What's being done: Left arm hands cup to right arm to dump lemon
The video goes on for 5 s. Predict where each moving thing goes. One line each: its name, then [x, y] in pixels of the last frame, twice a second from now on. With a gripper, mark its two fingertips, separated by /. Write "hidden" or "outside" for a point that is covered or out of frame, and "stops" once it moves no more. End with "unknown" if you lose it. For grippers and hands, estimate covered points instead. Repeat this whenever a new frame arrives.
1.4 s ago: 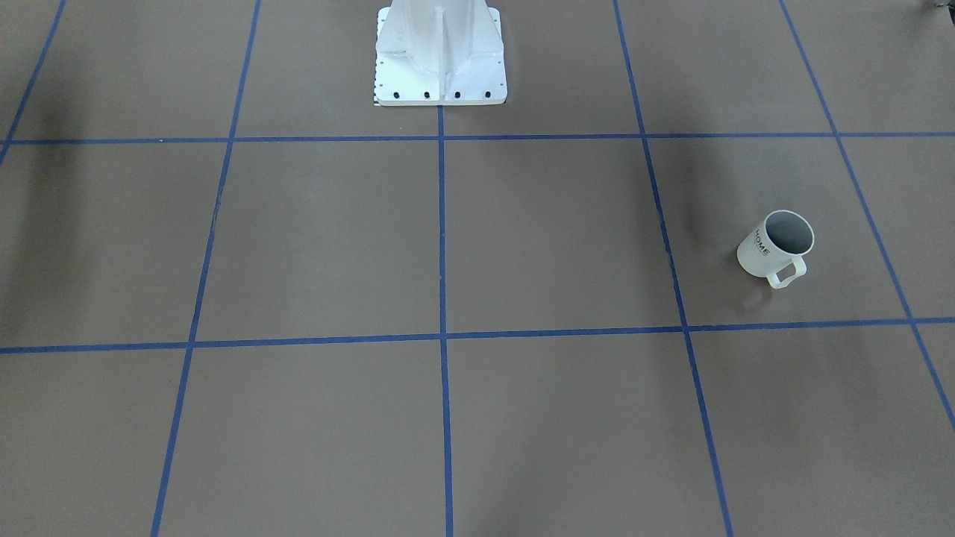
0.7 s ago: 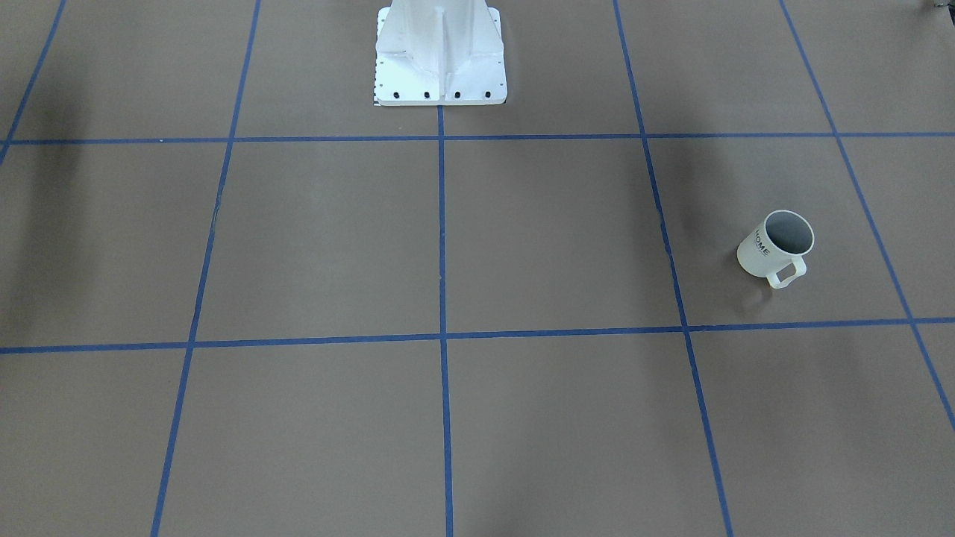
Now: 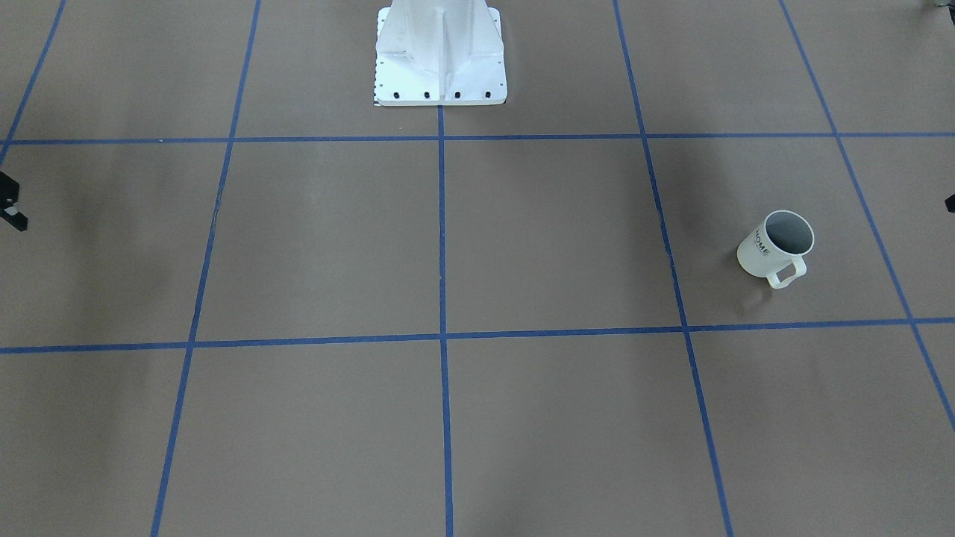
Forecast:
white mug: [776, 248] [776, 248] [776, 248] [775, 247] [773, 245] [767, 243] [741, 259] [669, 258] [595, 256] [539, 239] [492, 215]
robot's left gripper: outside/[946, 209] [908, 232]/[859, 215] [853, 243]/[804, 237] [825, 244]/[792, 240] [802, 242]/[801, 242] [798, 236]/[797, 236] [773, 250]/[771, 250] [715, 256]/[713, 256] [633, 245]/[631, 246] [554, 219]/[552, 220] [509, 194]/[507, 194]
robot's right gripper: [27, 228]/outside [160, 225]/[96, 253] [208, 222]/[146, 249] [210, 223]/[148, 250] [209, 223]/[148, 250] [224, 226]/[162, 258] [261, 240]/[199, 281] [350, 226]/[297, 276] [414, 216]/[364, 259] [469, 195]/[421, 231] [471, 194]/[423, 228]

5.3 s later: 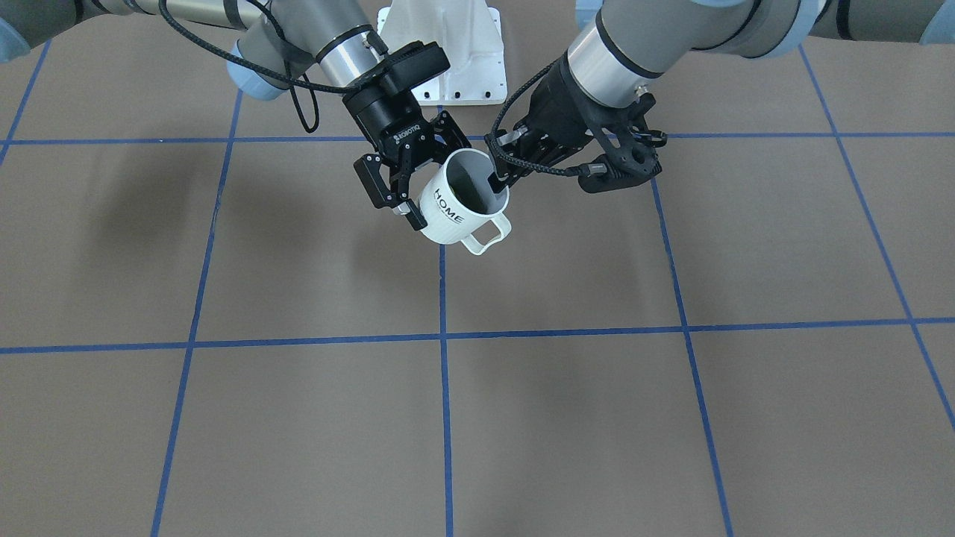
white mug: [463, 200] [458, 195] [453, 189] [447, 189] [437, 194] [419, 204] [342, 248] [264, 292] [168, 276] [68, 246] hidden
yellow-green lemon slices: hidden hidden hidden hidden hidden [411, 203] [342, 244] [273, 285] hidden hidden hidden
robot's left gripper: [497, 187]/[495, 187] [490, 181]/[488, 181] [481, 171]/[479, 172] [478, 171]/[476, 171] [485, 168]/[466, 169] [527, 167]/[470, 170] [606, 208]/[551, 207] [694, 243]/[639, 234] [806, 258]/[747, 240] [865, 250]/[805, 229] [884, 244]/[823, 223]
robot's right gripper: [471, 194]/[425, 226] [469, 195]/[423, 227] [467, 195]/[420, 227] [469, 192]/[422, 224] [462, 194]/[421, 223] [444, 205]/[404, 232] [401, 241]/[352, 266] [319, 287]/[256, 315] [180, 282]/[107, 310] [88, 248]/[13, 271] [18, 213]/outside

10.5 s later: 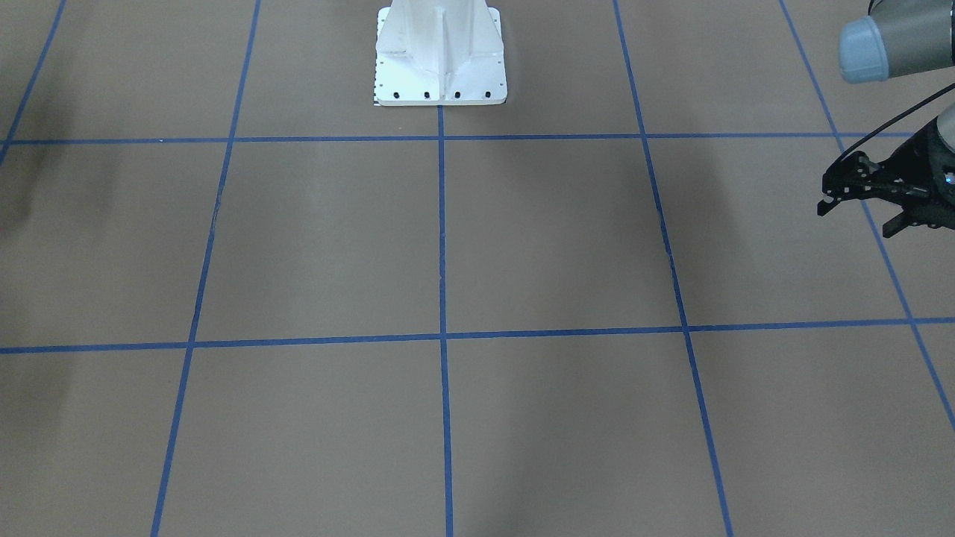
white mug: hidden hidden [80, 312] [178, 323] [276, 334] [353, 334] [399, 319] [441, 304] [449, 291] stops
robot's left gripper: [880, 233]/[820, 212] [879, 232]/[819, 212] [872, 231]/[814, 210] [850, 227]/[793, 214] [758, 220]/[704, 217] [668, 204]/[614, 207] [617, 214]/[562, 226] [550, 236]/[494, 254] [534, 259]/[480, 280] [523, 260]/[474, 277] [498, 263]/[477, 268]
robot's right gripper: outside outside [124, 298]/[86, 335] [258, 319]/[211, 356] [331, 327]/[283, 366] [388, 334]/[336, 367] [435, 325]/[384, 350] [460, 312]/[410, 330] [468, 299]/[420, 314] stops

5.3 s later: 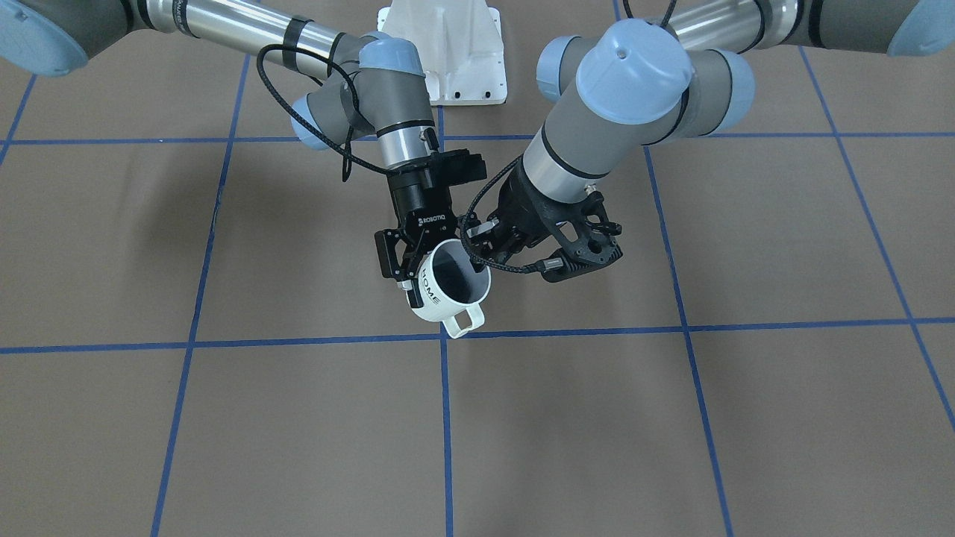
white mug: [451, 283] [451, 283] [452, 280] [448, 277] [450, 276] [452, 275] [454, 275] [477, 285] [557, 286] [656, 265] [703, 260]
robot's left gripper: [495, 261]/[475, 266] [492, 259]/[473, 264] [484, 261]/[480, 262] [483, 261]/[480, 261] [482, 261]/[479, 261] [482, 261]/[479, 261] [482, 261]/[479, 262] [507, 277]/[504, 278] [595, 297]/[591, 297] [696, 269]/[693, 269] [766, 238]/[763, 237]
robot's right gripper: [469, 293]/[421, 308] [471, 292]/[423, 307] [470, 289]/[418, 305] [465, 286]/[411, 302] [471, 271]/[419, 287] [468, 243]/[415, 259] [467, 226]/[413, 242] [464, 221]/[407, 244] [424, 265]/[361, 293] [346, 275]/[284, 302] [257, 291]/[188, 312]

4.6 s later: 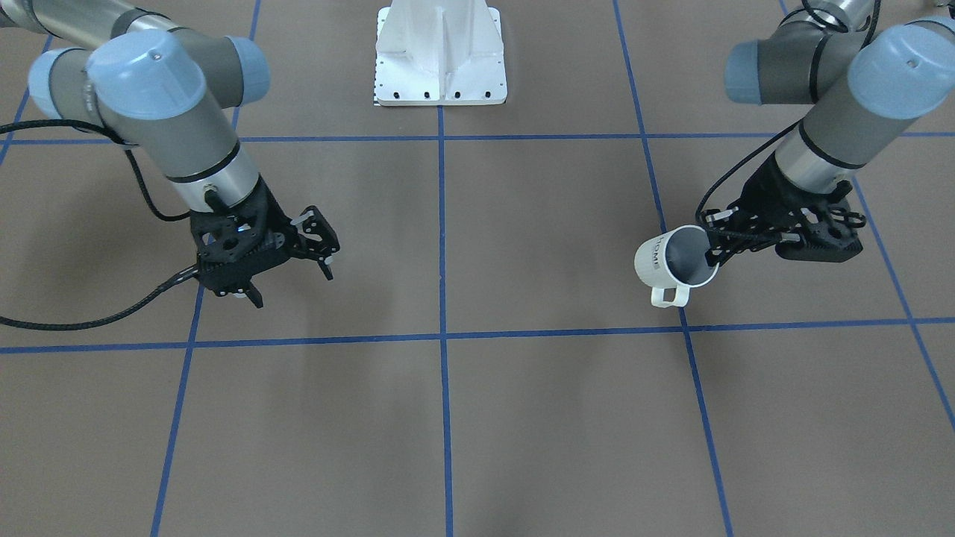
white mug: [675, 261] [710, 260] [745, 259] [776, 258] stops
robot's left gripper: [712, 262]/[709, 262] [773, 236]/[770, 235] [803, 253]/[800, 251] [814, 262]/[801, 257] [886, 256]/[833, 237] outside/[923, 214] outside/[951, 187] outside outside outside outside
robot's right gripper: [329, 276]/[266, 302] [240, 293]/[169, 314] [151, 291]/[72, 311] [77, 287]/outside [6, 281]/outside outside outside outside stops

